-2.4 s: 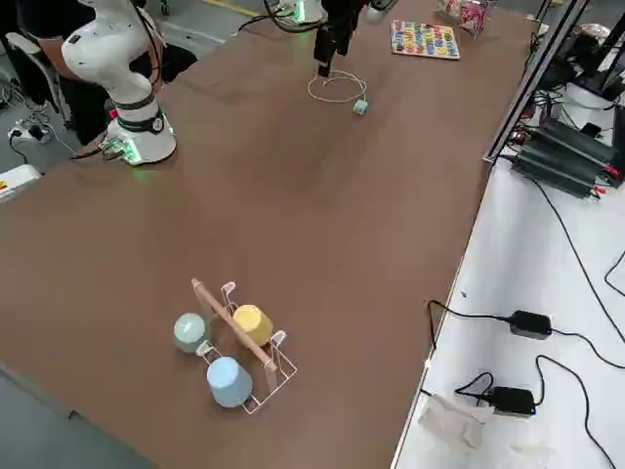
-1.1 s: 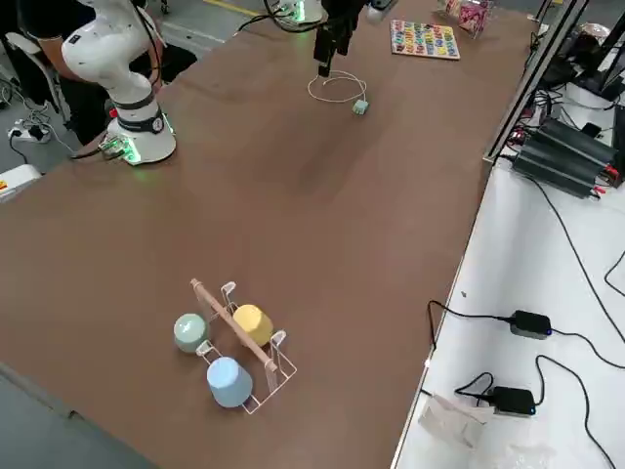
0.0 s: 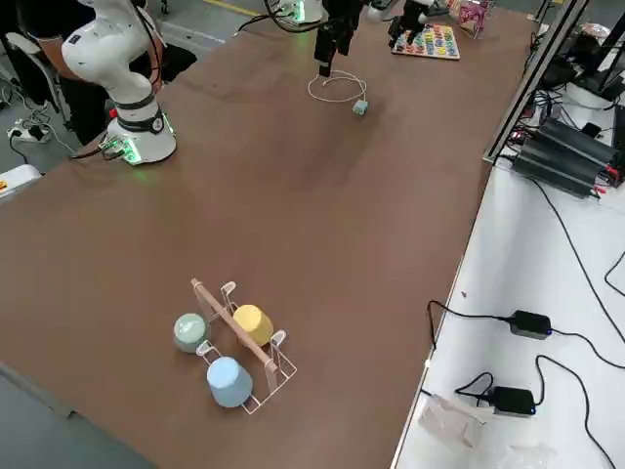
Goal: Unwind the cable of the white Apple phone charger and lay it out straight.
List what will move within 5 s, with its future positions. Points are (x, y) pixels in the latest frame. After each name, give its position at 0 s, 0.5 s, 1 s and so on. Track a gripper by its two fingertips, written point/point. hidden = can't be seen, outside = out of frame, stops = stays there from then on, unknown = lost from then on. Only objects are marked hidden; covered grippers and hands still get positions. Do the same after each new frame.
robot's left gripper: (393, 44)/(409, 40) (368, 72)/(385, 70) (357, 78)/(374, 78) (360, 82)/(376, 83) (360, 84)/(373, 85) (360, 83)/(375, 84) (362, 82)/(378, 83) (366, 82)/(381, 82) (366, 85)/(377, 85) stops
robot's right gripper: (325, 75)/(342, 55) (326, 74)/(345, 55) (331, 65)/(358, 48) (337, 72)/(361, 56) (342, 77)/(364, 62) (342, 79)/(369, 68) (341, 80)/(370, 72) stops

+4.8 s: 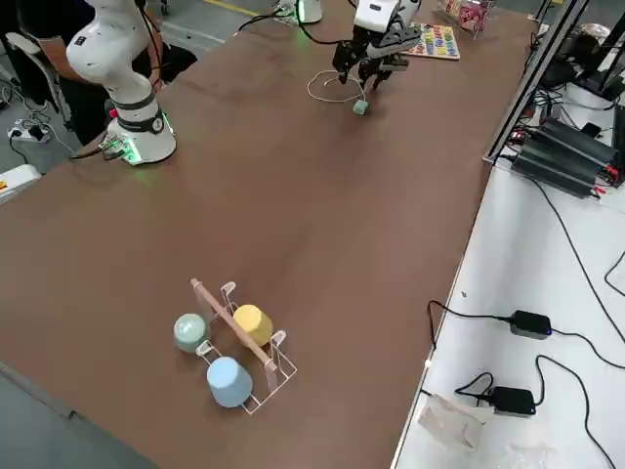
white phone charger with cable: (342, 92) (343, 91) (345, 90) (346, 90) (349, 88) (350, 86) (345, 82) (340, 77) (321, 76) (306, 75) (303, 76)
robot's left gripper: (363, 85)/(374, 86) (365, 86)/(371, 86) (368, 84)/(369, 84) (371, 69)/(372, 69) (382, 61)/(382, 61) (388, 41)/(388, 41) (367, 29)/(368, 29) (335, 16)/(335, 16) (286, 11)/(287, 11) outside outside
robot's right gripper: (343, 81)/(372, 72) (343, 82)/(372, 73) (345, 82)/(373, 73) (345, 83)/(373, 74) (345, 83)/(373, 74) (345, 83)/(373, 74) (347, 81)/(375, 72) (348, 83)/(375, 74) (355, 84)/(382, 76) (361, 93)/(385, 85) (359, 98)/(382, 93)

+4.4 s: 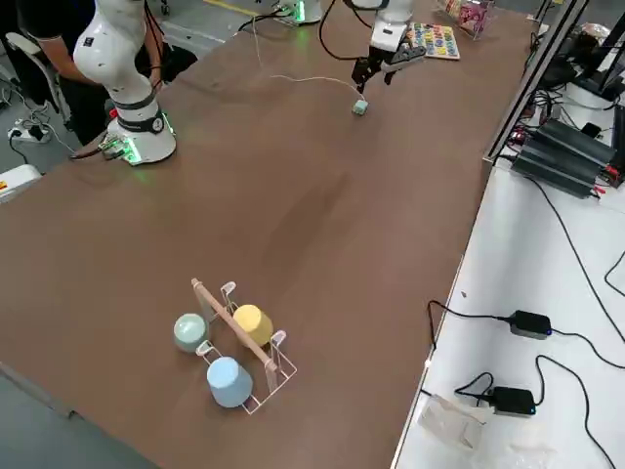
robot's left gripper: (260, 0)/(260, 0) outside stops
robot's right gripper: (361, 91)/(385, 83) (360, 97)/(383, 92) (356, 100)/(380, 98) (352, 98)/(376, 98) (348, 102)/(370, 102) (351, 97)/(375, 99) (350, 98)/(373, 100) (347, 103)/(369, 106) (346, 105)/(368, 108) (350, 108)/(364, 110) (352, 110)/(364, 110)

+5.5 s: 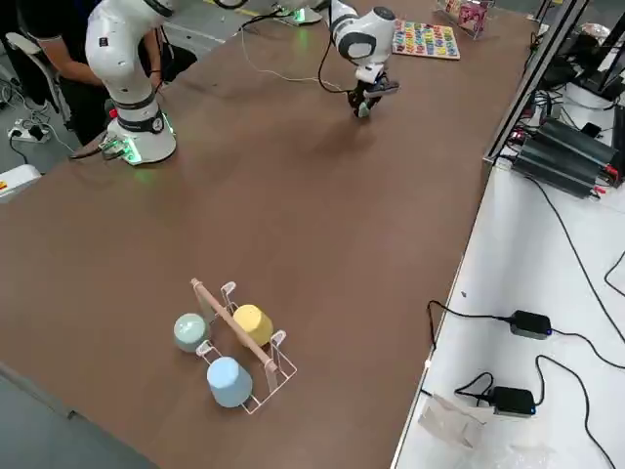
white phone charger with cable: (301, 77) (307, 84) (314, 88) (320, 92) (326, 97) (332, 100) (333, 103) (332, 105) (328, 105) stops
robot's left gripper: outside outside outside outside outside outside (269, 0)/(270, 0) (267, 3)/(268, 3) (269, 8)/(270, 8) (264, 9)/(283, 9) (286, 6)/(309, 4)
robot's right gripper: (357, 114)/(367, 111) (368, 117)/(377, 112) (382, 119)/(389, 112) (394, 131)/(399, 123) (401, 137)/(405, 129) (411, 138)/(414, 130) (413, 142)/(416, 134) (411, 148)/(414, 140) (410, 150)/(413, 140) (411, 148)/(418, 132) (423, 151)/(431, 133)

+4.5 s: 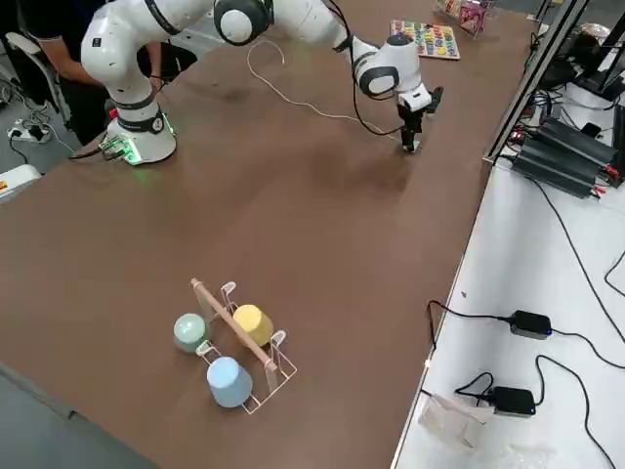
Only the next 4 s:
robot's left gripper: (264, 9)/(283, 9) (286, 6)/(309, 4) (350, 3)/outside outside outside outside outside outside outside
robot's right gripper: (411, 148)/(418, 132) (423, 151)/(431, 133) (411, 156)/(414, 140) (406, 166)/(406, 148) (395, 157)/(402, 138) (360, 147)/(378, 127) (325, 127)/(347, 108) (321, 97)/(344, 78) (325, 81)/(347, 63)

